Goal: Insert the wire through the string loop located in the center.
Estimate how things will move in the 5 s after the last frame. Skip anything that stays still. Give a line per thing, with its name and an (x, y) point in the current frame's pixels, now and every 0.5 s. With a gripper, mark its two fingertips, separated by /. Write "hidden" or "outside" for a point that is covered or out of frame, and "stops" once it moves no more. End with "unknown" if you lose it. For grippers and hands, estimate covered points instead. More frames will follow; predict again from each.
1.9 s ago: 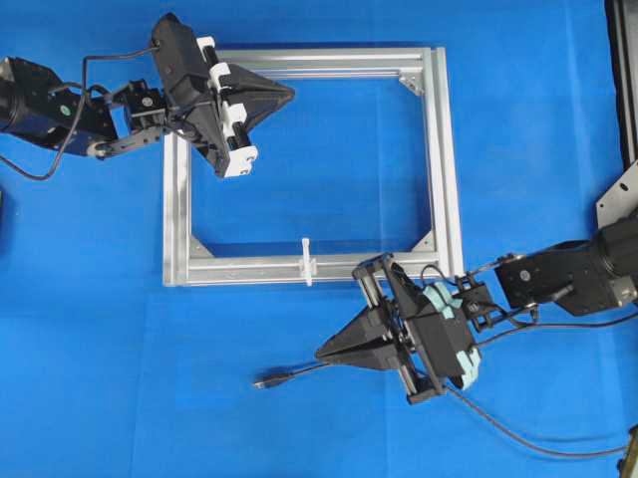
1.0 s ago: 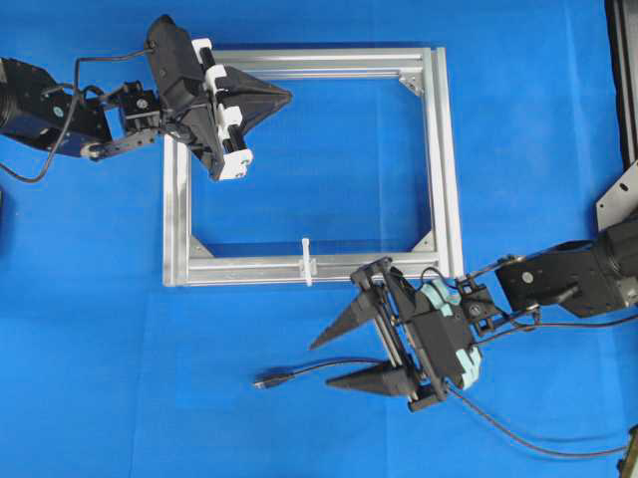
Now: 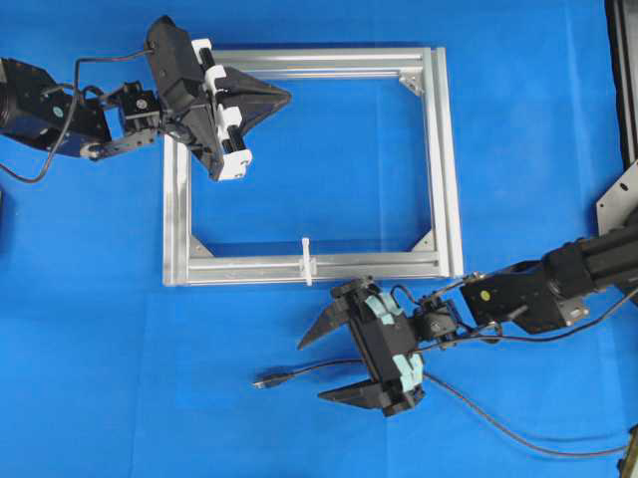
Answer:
black wire with plug: (449, 391) (449, 390) (450, 384) (450, 383) (449, 372) (449, 372) (449, 372) (449, 372) (460, 367) (480, 359) (500, 350)
robot's right gripper: (321, 406)/(300, 347) (313, 402)/(297, 351) (304, 377)/(303, 375) (304, 377)/(304, 375) (308, 371)/(308, 369) (309, 371)/(309, 369) (309, 371)/(308, 369) (309, 372)/(308, 370) (309, 371)/(309, 369) (335, 362)/(335, 361) (393, 343)/(392, 342)

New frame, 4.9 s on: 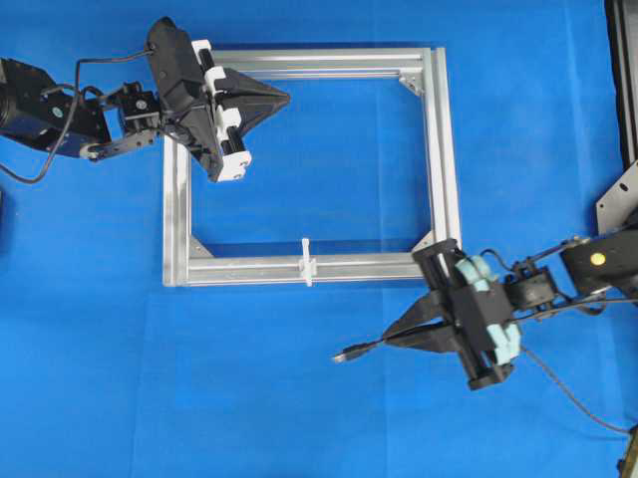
black wire with plug: (500, 353) (500, 339) (491, 283) (491, 283) (491, 283) (491, 283) (491, 283) (490, 283) (476, 286) (451, 291) (448, 291)
robot's right gripper: (389, 345)/(388, 343) (389, 330)/(389, 328) (375, 261)/(375, 259) (375, 260)/(375, 258) (375, 260)/(375, 258) (375, 259)/(375, 258) (375, 260)/(375, 258) (375, 260)/(375, 258) (353, 262)/(353, 261) (313, 265)/(313, 263) (309, 265)/(309, 263)

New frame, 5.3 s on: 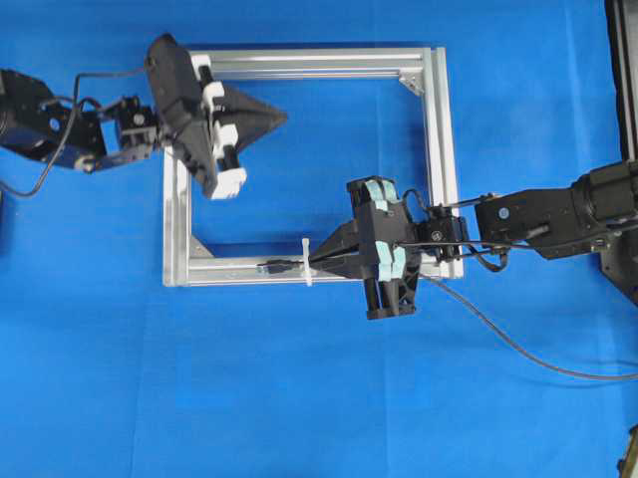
robot's left gripper: (284, 119)/(286, 123) (283, 230)/(283, 234) (278, 259)/(278, 264) (279, 239)/(273, 296) (278, 236)/(271, 303) (284, 242)/(279, 306) (285, 242)/(280, 306) (283, 263)/(282, 284) (283, 267)/(282, 277) (283, 267)/(282, 277) (277, 266)/(276, 277)
robot's right gripper: (309, 265)/(309, 263) (309, 265)/(309, 263) (309, 265)/(309, 263) (309, 265)/(309, 263) (309, 265)/(309, 263) (308, 265)/(308, 264) (308, 265)/(308, 264) (308, 265)/(308, 264) (308, 267)/(308, 265) (311, 299)/(306, 232) (311, 298)/(306, 232)

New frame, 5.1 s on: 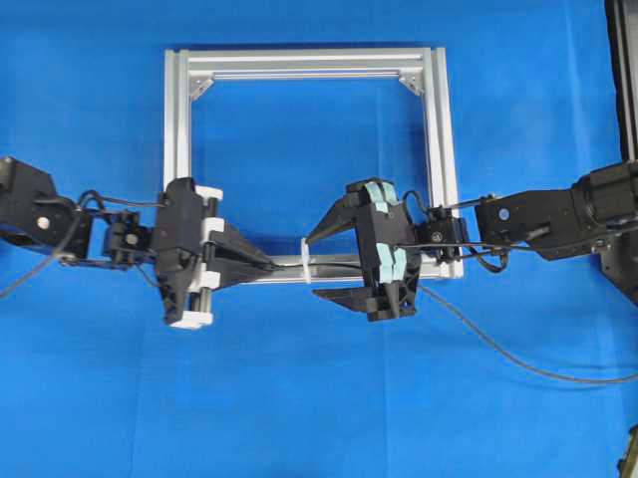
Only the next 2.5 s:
black wire with plug: (439, 301) (403, 317) (392, 323) (387, 326) (393, 328) (393, 328)
robot's left gripper: (270, 265)/(269, 275) (198, 252)/(197, 263) (147, 251)/(145, 262) (144, 251)/(143, 261) (146, 223)/(136, 288) (156, 218)/(146, 285)

